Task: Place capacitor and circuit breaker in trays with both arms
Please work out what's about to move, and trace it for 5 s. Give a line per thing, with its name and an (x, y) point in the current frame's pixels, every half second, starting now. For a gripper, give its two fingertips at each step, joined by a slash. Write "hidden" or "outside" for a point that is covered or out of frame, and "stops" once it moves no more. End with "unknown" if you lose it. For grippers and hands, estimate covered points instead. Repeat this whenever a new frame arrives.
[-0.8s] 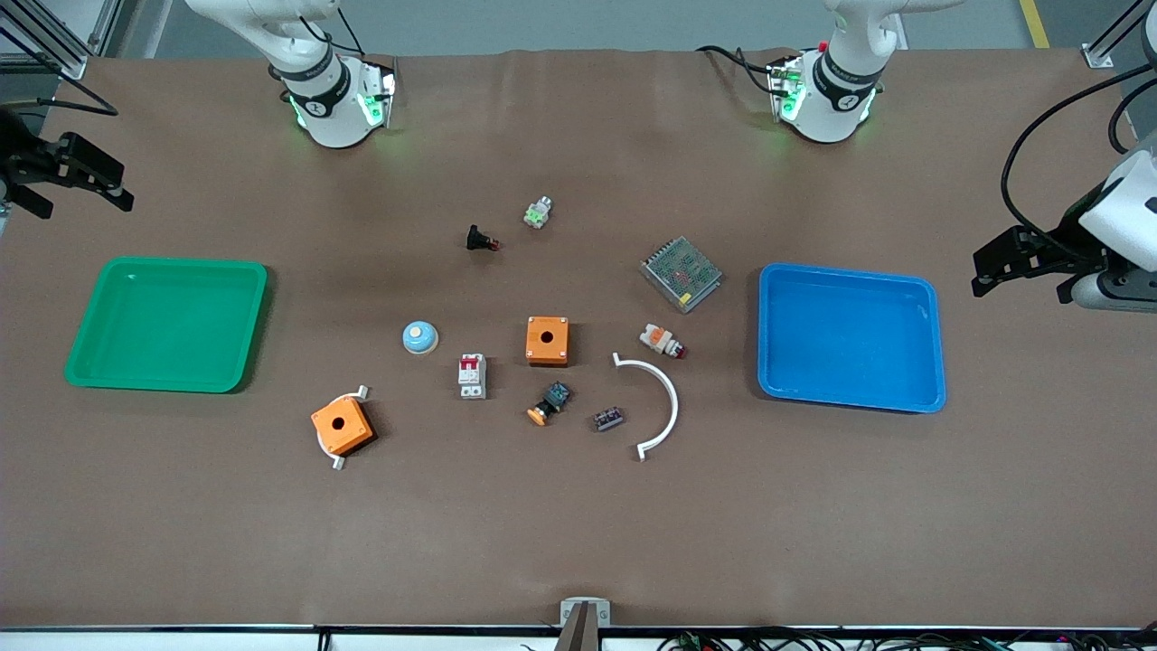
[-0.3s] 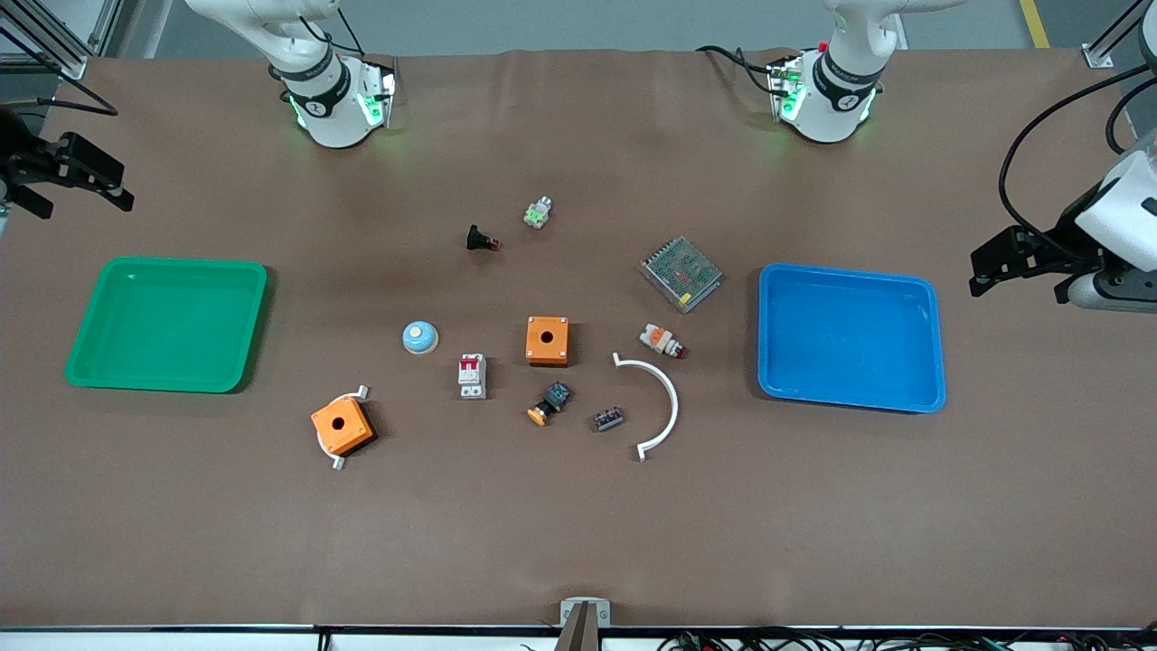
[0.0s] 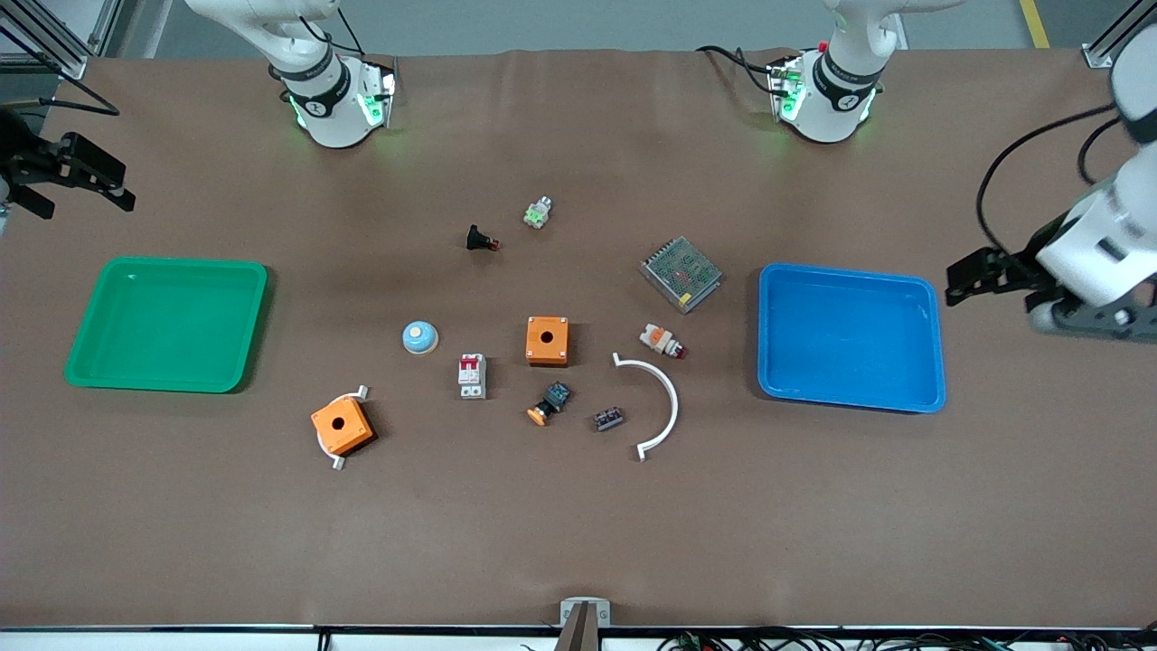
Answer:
white and red circuit breaker: (472, 376) (472, 376) (472, 376) (472, 376) (472, 376) hidden hidden hidden hidden (114, 305) (139, 320)
black cylindrical capacitor: (607, 420) (607, 420) (607, 420) (607, 420) (607, 420) (607, 420) (607, 420) (639, 410) (734, 380) (822, 352) (821, 337)
robot's left gripper: (948, 301)/(1020, 308) (802, 323)/(862, 323) (664, 390)/(713, 373) (609, 416)/(654, 400) (587, 423)/(630, 409) (589, 426)/(624, 415) (594, 430)/(619, 421) (633, 433)/(659, 422) (747, 388)/(776, 380) (816, 348)/(843, 347) (811, 338)/(837, 338)
robot's right gripper: (57, 213)/(131, 205) (149, 262)/(218, 251) (269, 307)/(330, 300) (373, 340)/(426, 337) (439, 359)/(486, 357) (449, 370)/(490, 369) (461, 373)/(481, 372) (384, 370)/(407, 366) (221, 319)/(246, 314) (83, 300)/(107, 292) (119, 319)/(139, 310)

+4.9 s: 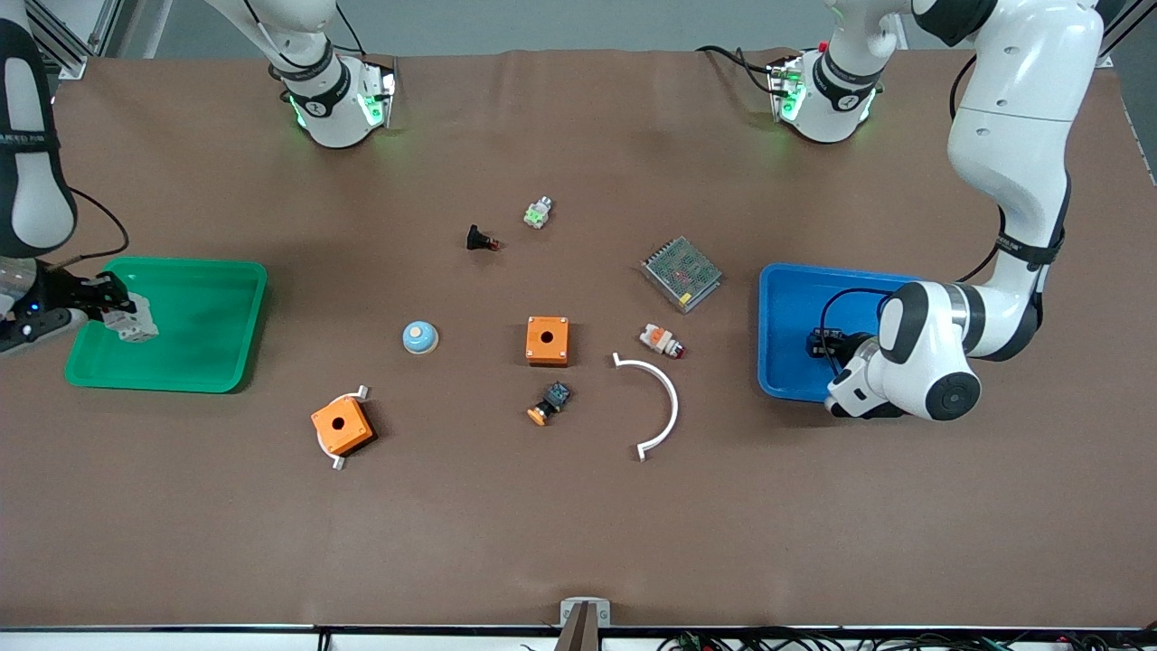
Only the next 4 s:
white and red circuit breaker: (134, 318) (170, 327) (180, 330) (187, 332) stops
robot's left gripper: (811, 338)/(836, 338) (812, 353)/(857, 355) (852, 366)/(905, 368) (899, 353)/(961, 348) (949, 319)/(1023, 315) (963, 286)/(1038, 290) (970, 281)/(1048, 285) stops
robot's right gripper: (111, 317)/(132, 308) (149, 326)/(168, 318) (157, 330)/(176, 323) (168, 332)/(196, 321) (157, 334)/(201, 318) (199, 313)/(254, 310) (146, 268)/(216, 268) (46, 223)/(124, 226) (36, 225)/(114, 224)

